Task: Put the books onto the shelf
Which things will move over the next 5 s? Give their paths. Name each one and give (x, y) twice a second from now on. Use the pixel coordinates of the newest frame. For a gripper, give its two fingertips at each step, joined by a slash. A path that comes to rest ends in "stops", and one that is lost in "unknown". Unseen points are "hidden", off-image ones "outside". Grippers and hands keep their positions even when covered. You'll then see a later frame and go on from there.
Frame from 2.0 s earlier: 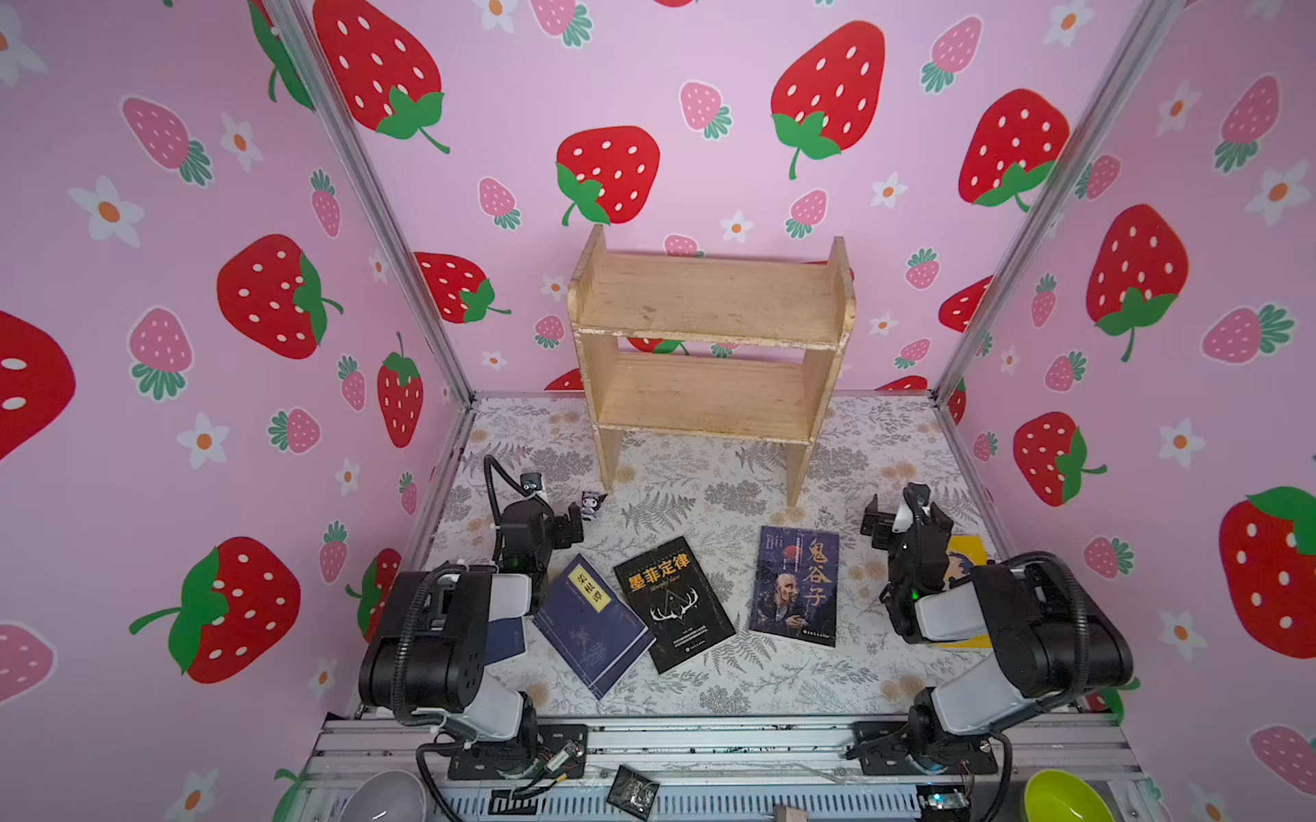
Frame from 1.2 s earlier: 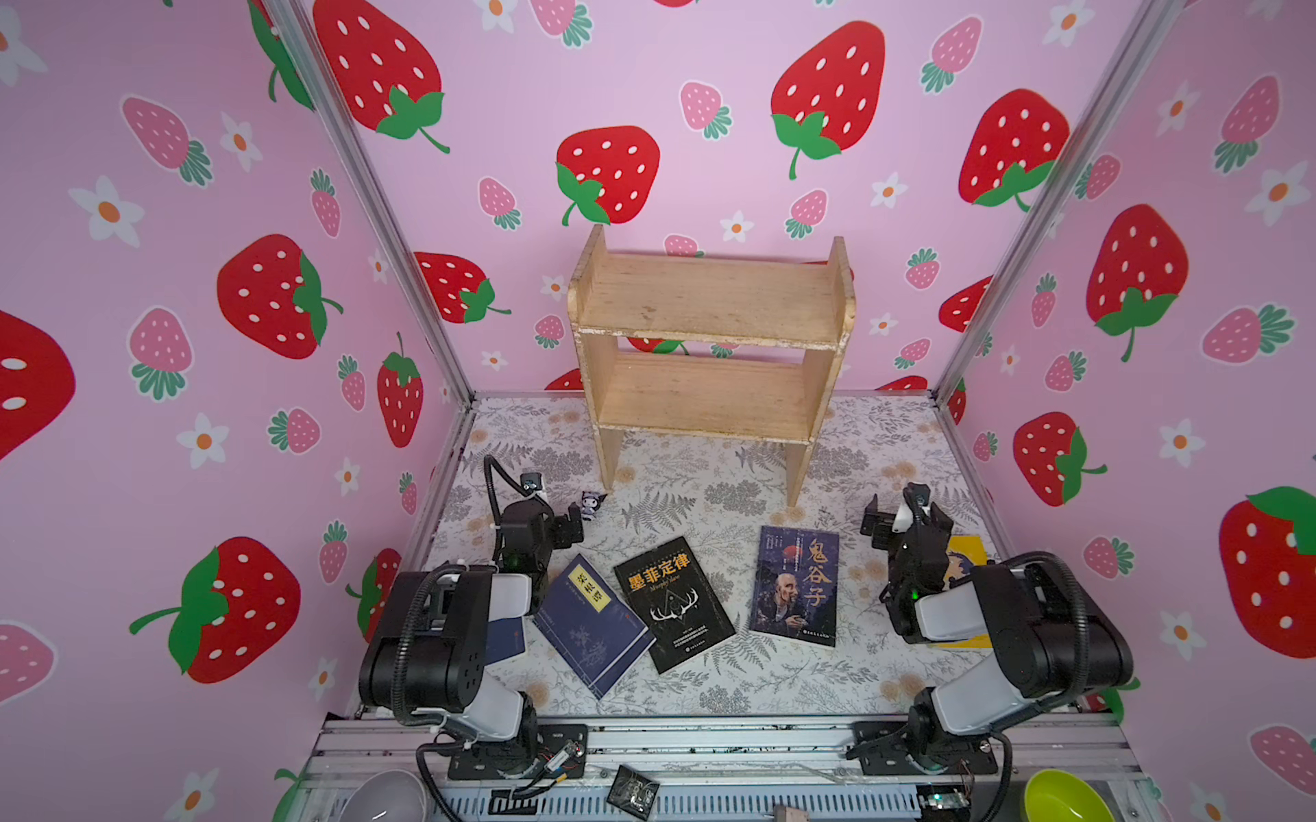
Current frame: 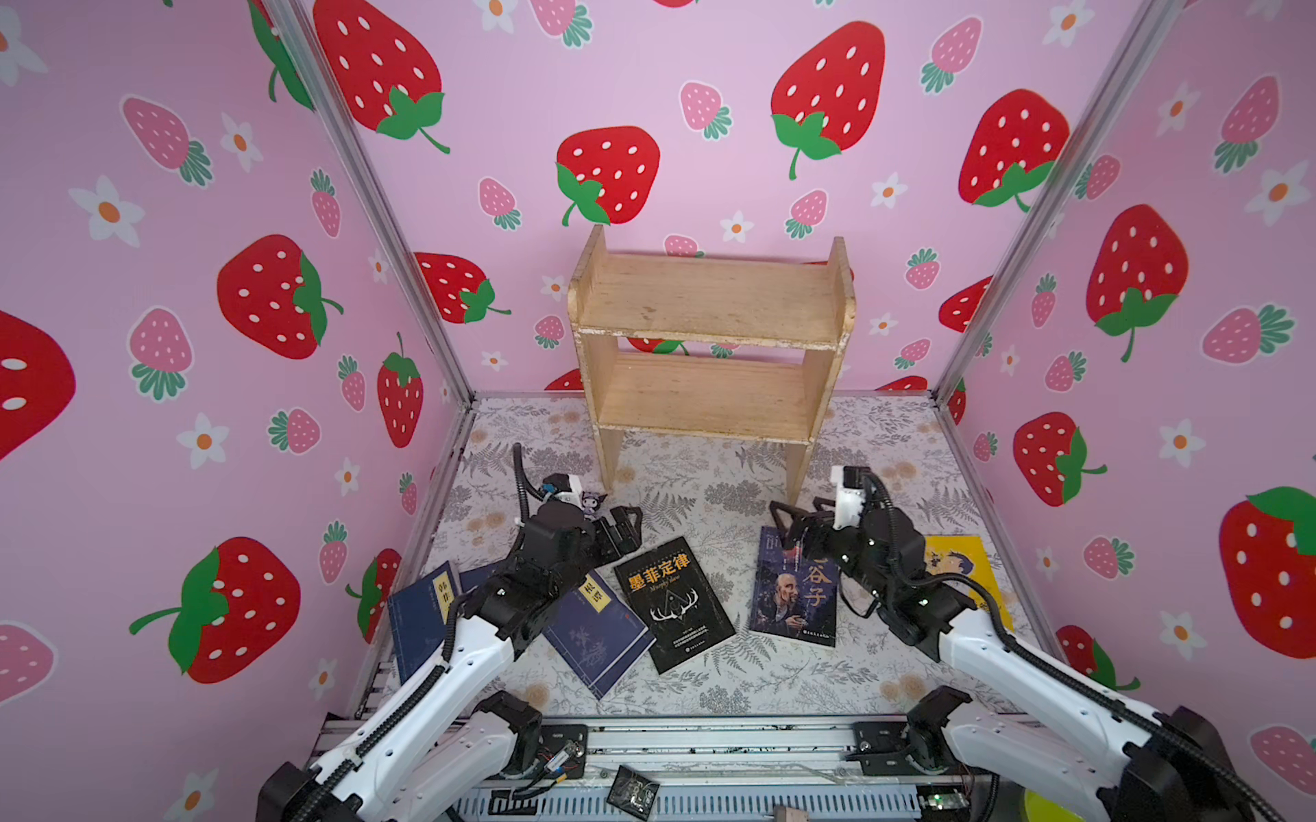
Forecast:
blue book with three-character yellow label: (588, 619) (588, 619) (588, 619) (591, 614) (595, 609) (596, 606) (594, 601) (592, 594) (588, 568) (582, 457) (589, 325)
robot's left gripper: (597, 530)/(639, 512) (603, 570)/(634, 543) (572, 631)/(605, 592) (572, 665)/(605, 624) (583, 650)/(609, 611) (584, 647)/(607, 609) (584, 639)/(604, 605) (584, 619)/(595, 603) (592, 591)/(594, 588) (574, 487)/(577, 485) (607, 348)/(610, 347)
robot's right gripper: (772, 500)/(810, 499) (715, 510)/(751, 512) (659, 526)/(696, 518) (621, 554)/(648, 541) (606, 576)/(618, 569) (604, 578)/(608, 575) (606, 577)/(609, 575) (607, 576)/(610, 574) (617, 535)/(624, 533) (658, 432)/(684, 420) (722, 404)/(736, 383)

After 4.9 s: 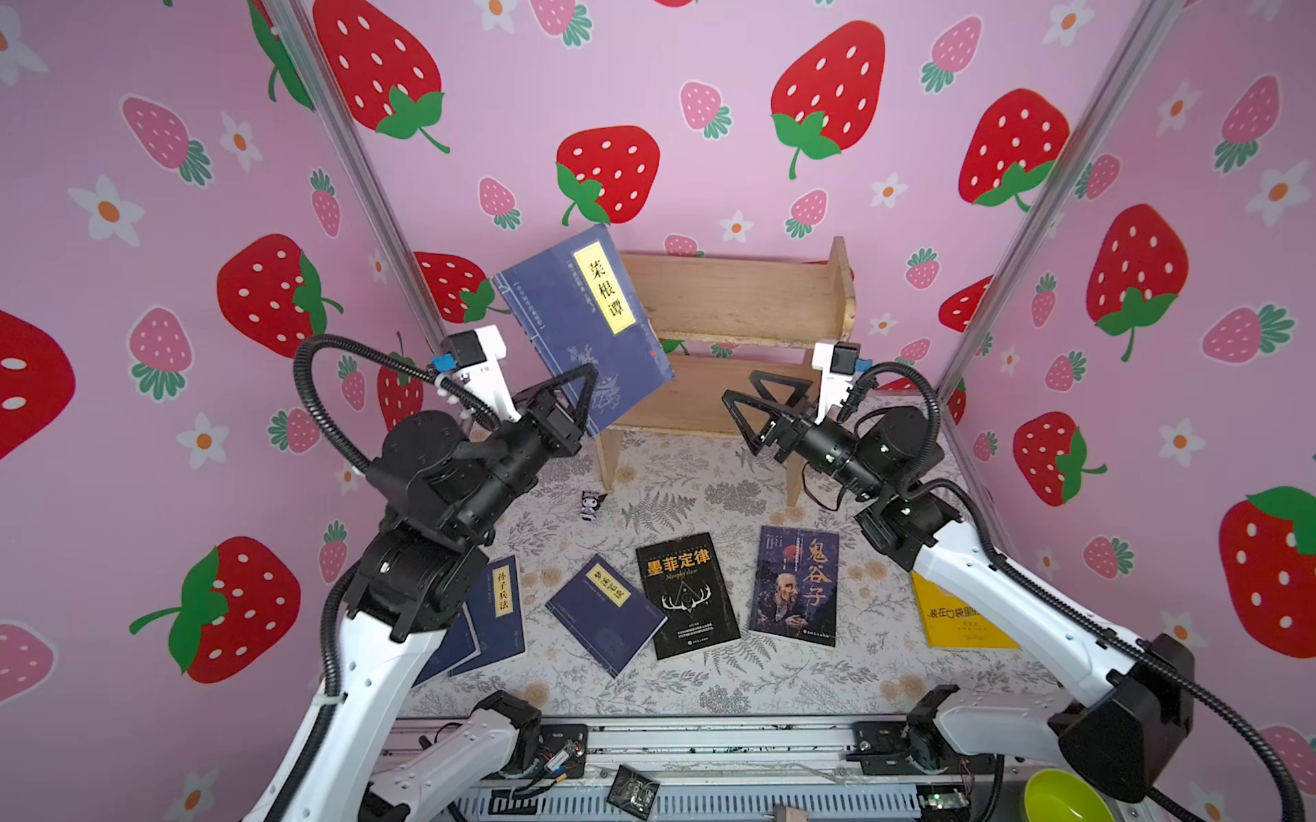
blue book with three-character yellow label: (582, 329) (619, 309) (657, 289) (691, 275) (713, 284) (724, 291) (694, 285) (668, 281) (648, 281) stops
robot's left gripper: (590, 371)/(593, 370) (645, 312)/(647, 312) (682, 317)/(684, 316) (690, 321)/(693, 320) (663, 317)/(699, 314) (696, 317)/(714, 312) (687, 317)/(689, 316) (639, 288)/(641, 285) (636, 299)/(637, 294) stops
robot's right gripper: (723, 399)/(745, 380) (697, 381)/(691, 365) (693, 365)/(682, 350) (702, 346)/(700, 345) (739, 343)/(738, 342) (747, 364)/(746, 363) (742, 368)/(740, 367) (752, 330)/(765, 326) (720, 294)/(756, 284) (694, 315)/(728, 312) (672, 296)/(710, 289)

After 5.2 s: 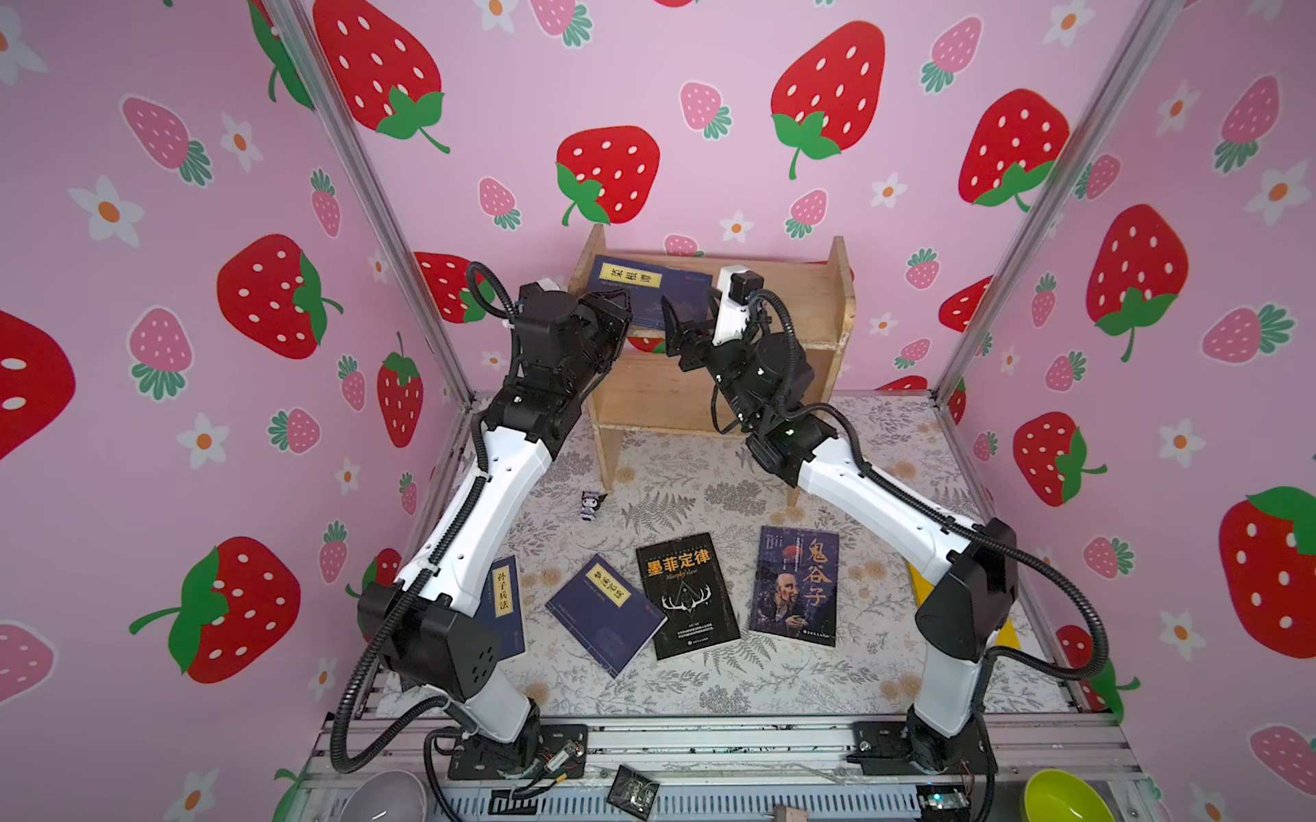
robot's left gripper: (623, 310)/(629, 292) (603, 319)/(619, 279) (536, 329)/(576, 305) (564, 346)/(610, 350) (568, 338)/(612, 341) (564, 328)/(607, 331) (563, 330)/(604, 331) (562, 328)/(604, 329) (553, 331)/(598, 331) stops
robot's right gripper: (670, 294)/(709, 288) (671, 288)/(711, 284) (667, 291)/(710, 284) (727, 290)/(787, 275) (683, 330)/(732, 303) (679, 333)/(726, 308) (679, 324)/(725, 303) (677, 318)/(723, 298) (677, 319)/(726, 297) (689, 325)/(736, 304) (690, 323)/(733, 303)

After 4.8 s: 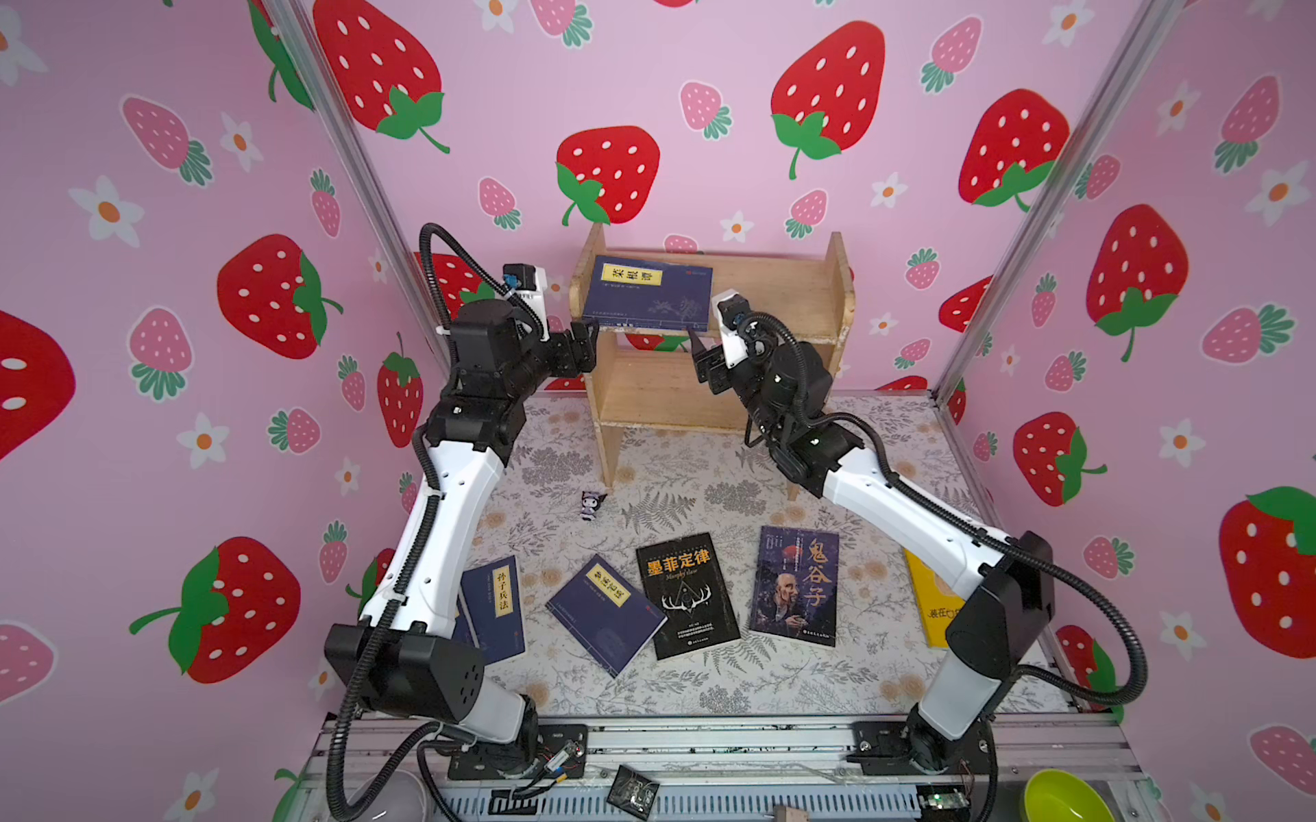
blue book with four-character yellow label: (607, 614) (607, 614) (607, 614) (607, 614) (607, 614) (608, 613) (622, 597) (639, 548) (659, 505) (687, 479) (706, 442)
robot's left gripper: (551, 323)/(597, 323) (547, 328)/(594, 328) (502, 434)/(557, 414) (550, 619)/(581, 575) (568, 656)/(595, 609) (573, 640)/(600, 596) (585, 618)/(609, 577) (581, 620)/(608, 581) (587, 521)/(619, 507) (645, 455)/(670, 457) (670, 452)/(678, 454)
robot's right gripper: (691, 324)/(735, 305) (686, 329)/(734, 306) (724, 395)/(777, 373) (659, 513)/(693, 493) (619, 550)/(643, 532) (596, 571)/(617, 555) (606, 578)/(616, 572) (615, 551)/(617, 549) (675, 444)/(678, 442) (718, 443)/(718, 441) (718, 432)/(717, 431)

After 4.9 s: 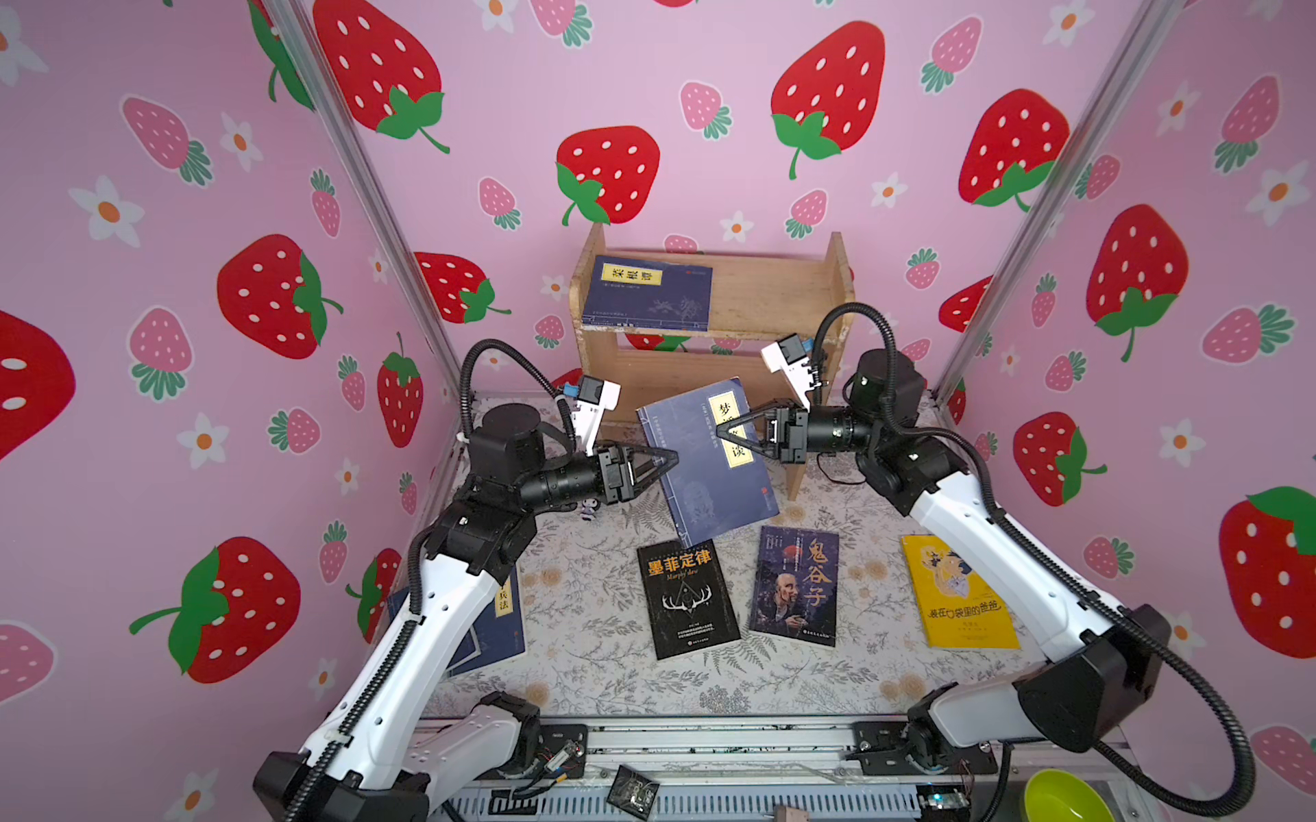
blue book with four-character yellow label: (707, 460) (703, 391) (672, 272) (652, 267) (643, 271) (643, 278) (647, 281) stops
robot's left gripper: (664, 455)/(677, 458) (679, 416)/(681, 417) (634, 257)/(636, 254) (626, 263)/(627, 260) (631, 280)/(632, 276) (630, 290)/(631, 286) (637, 293)/(638, 289) (637, 300)/(638, 296) stops
robot's right gripper: (718, 434)/(718, 433) (720, 397)/(719, 395) (790, 277)/(818, 272) (743, 259)/(783, 255) (705, 270)/(749, 272) (702, 272)/(746, 275) (703, 275)/(752, 279) (707, 276)/(755, 280) (713, 280)/(764, 282) (727, 267)/(781, 270) (721, 273)/(771, 276)

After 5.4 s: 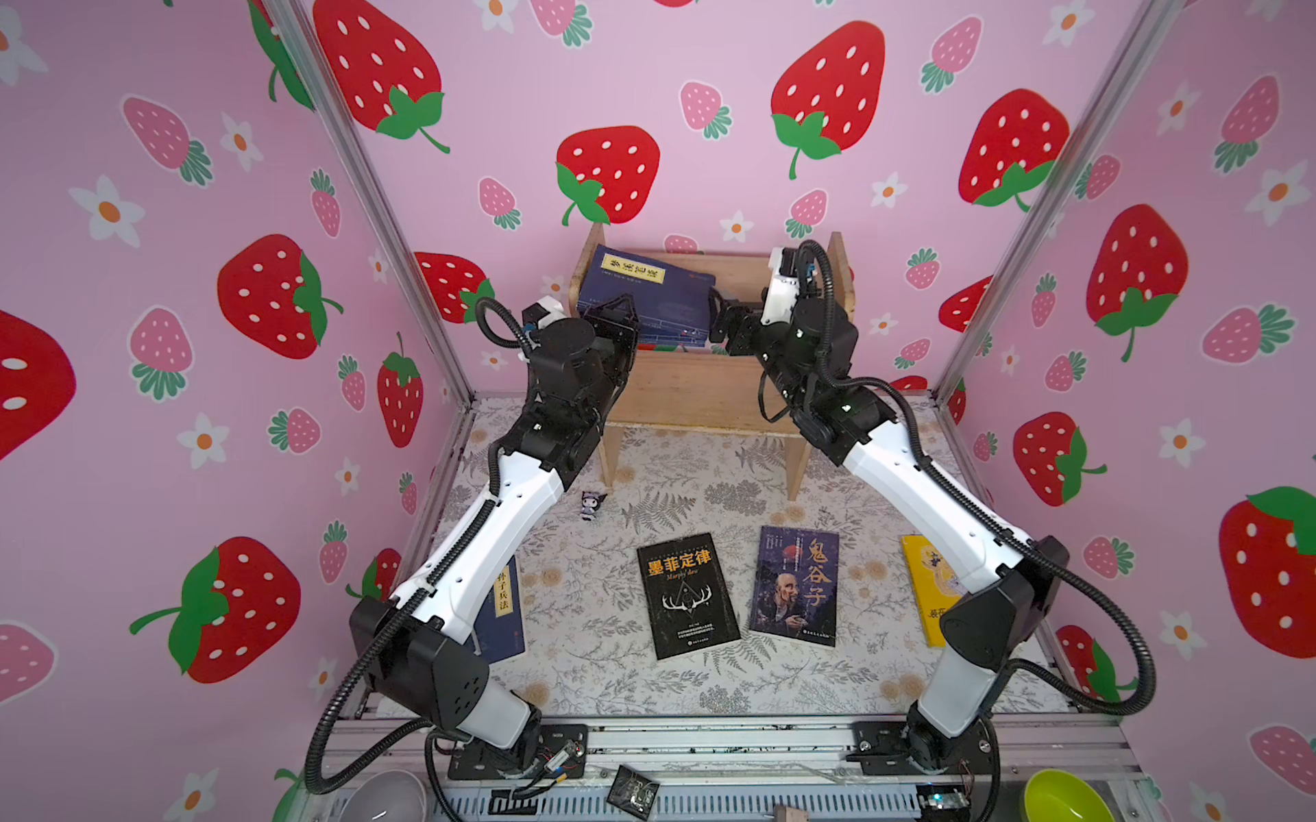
robot's left gripper: (630, 306)/(631, 295) (623, 315)/(629, 280) (545, 314)/(561, 269) (567, 338)/(604, 324) (567, 328)/(605, 324) (567, 305)/(602, 297) (567, 314)/(604, 302) (582, 316)/(614, 299) (590, 307)/(621, 289) (593, 301)/(624, 285) (584, 313)/(619, 297)
robot's right gripper: (711, 288)/(758, 290) (707, 283)/(753, 286) (705, 283)/(752, 283) (707, 269)/(755, 261) (703, 291)/(740, 284) (695, 294)/(728, 292) (680, 304)/(716, 304) stops

